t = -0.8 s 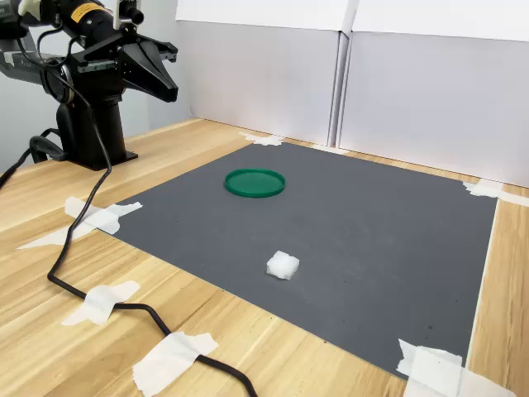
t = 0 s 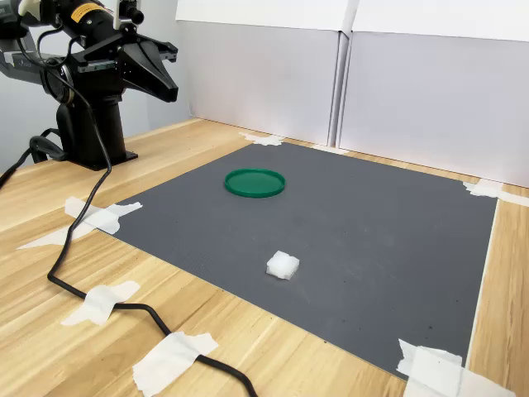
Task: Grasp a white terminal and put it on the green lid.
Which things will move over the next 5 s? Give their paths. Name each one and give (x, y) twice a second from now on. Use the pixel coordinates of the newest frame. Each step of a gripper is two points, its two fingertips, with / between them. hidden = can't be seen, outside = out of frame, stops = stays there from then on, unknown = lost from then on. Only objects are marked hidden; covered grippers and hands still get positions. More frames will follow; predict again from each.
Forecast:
white foam-like terminal block: (283, 265) (283, 265) (283, 265) (283, 265) (283, 265) (283, 265) (283, 265) (283, 265) (286, 238) (291, 203) hidden
black two-finger gripper: (170, 97)/(175, 94) (171, 77)/(176, 75) (170, 59)/(175, 57) (186, 83)/(193, 81) (218, 129)/(229, 124) (241, 172)/(265, 154) (259, 247)/(283, 215) (268, 280)/(291, 245) (275, 255)/(294, 226) (283, 218)/(296, 198) (268, 180)/(274, 170)

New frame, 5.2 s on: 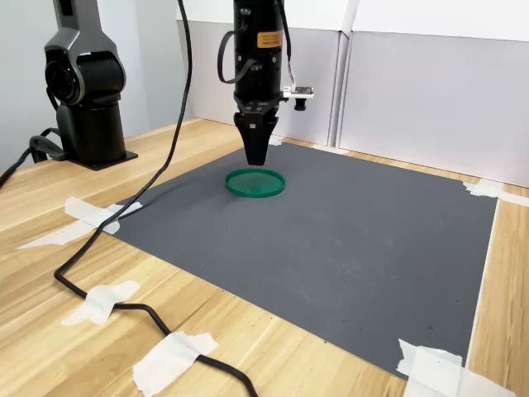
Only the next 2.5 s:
black two-finger gripper: (256, 164)/(259, 159) (255, 174)/(258, 168) (248, 165)/(257, 150) (254, 74)/(259, 70) (185, 16)/(189, 15) (170, 47)/(175, 46)

